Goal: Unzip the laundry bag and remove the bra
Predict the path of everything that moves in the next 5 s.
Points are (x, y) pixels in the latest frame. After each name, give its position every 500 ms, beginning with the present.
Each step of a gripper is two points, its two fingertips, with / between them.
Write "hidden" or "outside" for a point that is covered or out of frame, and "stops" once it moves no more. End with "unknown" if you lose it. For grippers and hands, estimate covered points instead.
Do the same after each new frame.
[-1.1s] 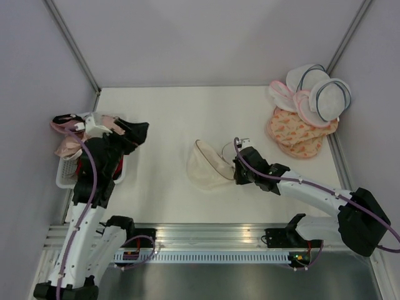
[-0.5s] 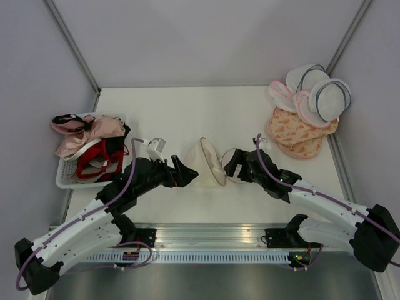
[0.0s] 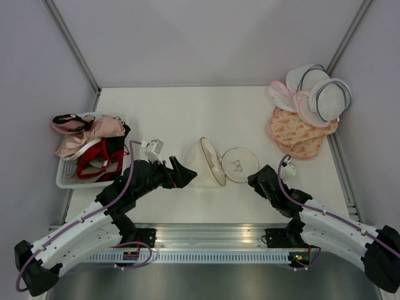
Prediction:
cream mesh laundry bag: (220, 164) (221, 164) (222, 165) (218, 167) (216, 170) (219, 169) (220, 171) (218, 173) (210, 178) (205, 186) (204, 189)
robot's left gripper: (180, 172)/(196, 173) (179, 174)/(194, 174) (176, 175)/(190, 175) (174, 177)/(188, 176) (164, 181)/(179, 177) (174, 181)/(188, 178) (179, 180)/(193, 178) (178, 181)/(193, 179) (175, 182)/(190, 180) (175, 180)/(188, 179) (172, 181)/(185, 179)
robot's right gripper: (249, 177)/(257, 184) (253, 173)/(259, 178) (258, 170)/(258, 170) (238, 138)/(238, 138) (205, 180)/(206, 178) (211, 176)/(232, 164) (216, 175)/(236, 166) (206, 182)/(224, 172) (198, 191)/(215, 178) (194, 196)/(210, 182) (197, 192)/(215, 180)

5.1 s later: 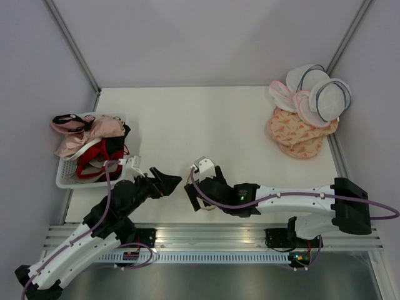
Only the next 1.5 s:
cream mesh laundry bag: (204, 189) (210, 180) (219, 174) (220, 176)
robot's right gripper: (191, 196)/(210, 184) (189, 199)/(208, 190) (197, 187)/(215, 181) (198, 183)/(218, 175)

